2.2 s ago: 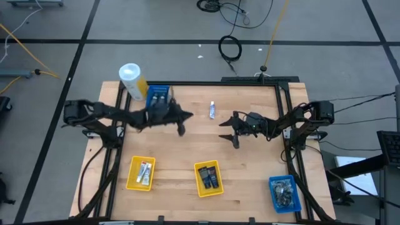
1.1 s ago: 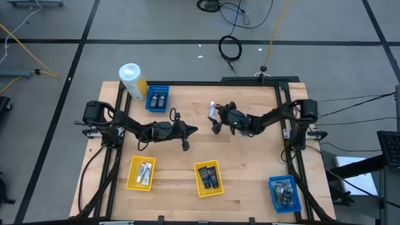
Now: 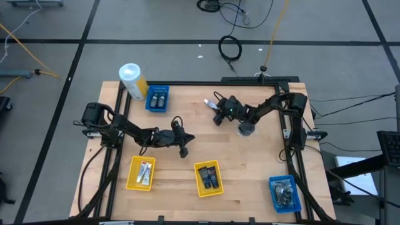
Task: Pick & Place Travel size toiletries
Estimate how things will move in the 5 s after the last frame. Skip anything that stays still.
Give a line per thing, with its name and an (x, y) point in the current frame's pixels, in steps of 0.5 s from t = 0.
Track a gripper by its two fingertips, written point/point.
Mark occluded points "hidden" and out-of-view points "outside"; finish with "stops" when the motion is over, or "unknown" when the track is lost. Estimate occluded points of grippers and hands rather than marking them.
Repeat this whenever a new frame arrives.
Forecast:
small white toothpaste tube: (211, 104) (214, 132) (219, 137) (215, 135) (211, 133) (202, 131) hidden hidden hidden hidden (140, 171)
robot's left gripper: (195, 137)/(195, 137) (197, 131)/(197, 132) (217, 126)/(217, 139) (222, 134)/(221, 145) (221, 134)/(221, 139) (204, 129)/(204, 132) (165, 157)/(165, 159) (143, 174)/(145, 177) (139, 171)/(141, 174) (158, 138)/(163, 147) (186, 123)/(188, 130)
robot's right gripper: (213, 110)/(215, 107) (216, 132)/(216, 130) (220, 139)/(219, 137) (220, 142)/(219, 139) (217, 137)/(216, 132) (217, 137)/(216, 126) (211, 126)/(212, 115) (202, 123)/(203, 111) (202, 124)/(203, 112) (204, 118)/(206, 108) (223, 117)/(227, 108)

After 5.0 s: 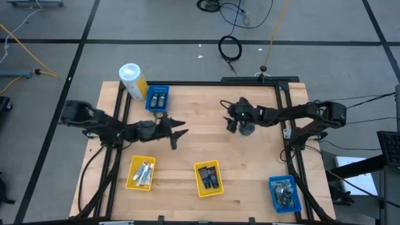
clear bag of gray items: (246, 128) (245, 128) (244, 129) (242, 131) (241, 133) (239, 134) (238, 134) (237, 134) (235, 133) (241, 150) (268, 176)
robot's left gripper: (186, 123)/(188, 130) (211, 129)/(212, 135) (227, 134)/(227, 138) (231, 130)/(231, 134) (230, 134)/(230, 138) (229, 135)/(230, 139) (229, 135)/(229, 138) (230, 134)/(230, 138) (224, 127)/(224, 131) (214, 127)/(215, 130) (214, 127)/(215, 131)
robot's right gripper: (223, 117)/(227, 108) (247, 120)/(254, 116) (248, 130)/(253, 127) (245, 130)/(249, 128) (247, 133)/(253, 130) (242, 134)/(248, 132) (239, 136)/(244, 133) (242, 130)/(243, 129) (242, 128)/(242, 128) (242, 138)/(242, 138) (269, 168)/(269, 168)

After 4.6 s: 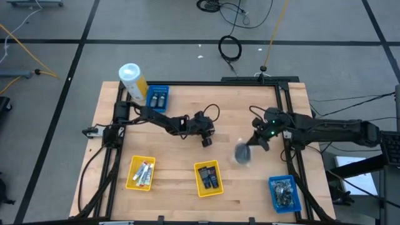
clear bag of gray items: (242, 154) (274, 182) (282, 190) (285, 198) stops
robot's left gripper: (214, 127)/(215, 130) (214, 127)/(215, 130) (220, 123)/(221, 127) (222, 121)/(223, 124) (221, 118)/(222, 121) (221, 118)/(222, 121) (221, 118)/(222, 121) (221, 118)/(222, 121) (222, 117)/(223, 120) (223, 112)/(224, 116) (211, 119)/(212, 123)
robot's right gripper: (245, 144)/(245, 144) (275, 171)/(275, 171) (287, 179)/(287, 179) (286, 191)/(286, 190) (288, 193)/(288, 191) (282, 185)/(282, 185) (282, 189)/(283, 187) (280, 188)/(280, 186) (252, 164)/(252, 162) (241, 148)/(241, 148) (246, 148)/(246, 148)

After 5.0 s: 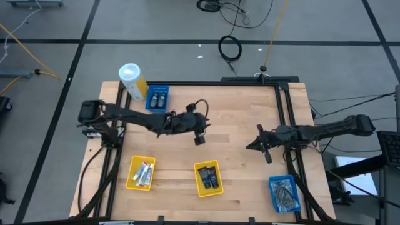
robot's left gripper: (211, 119)/(212, 123) (183, 120)/(184, 124) (159, 114)/(160, 118) (156, 119)/(157, 123) (158, 128)/(158, 132) stops
robot's right gripper: (246, 148)/(246, 148) (250, 146)/(250, 146) (251, 141)/(251, 141) (251, 141)/(251, 141) (251, 141)/(251, 141) (251, 141)/(251, 141) (251, 141)/(251, 141) (251, 141)/(251, 141) (251, 132)/(251, 132) (249, 132)/(249, 132) (249, 135)/(249, 135)

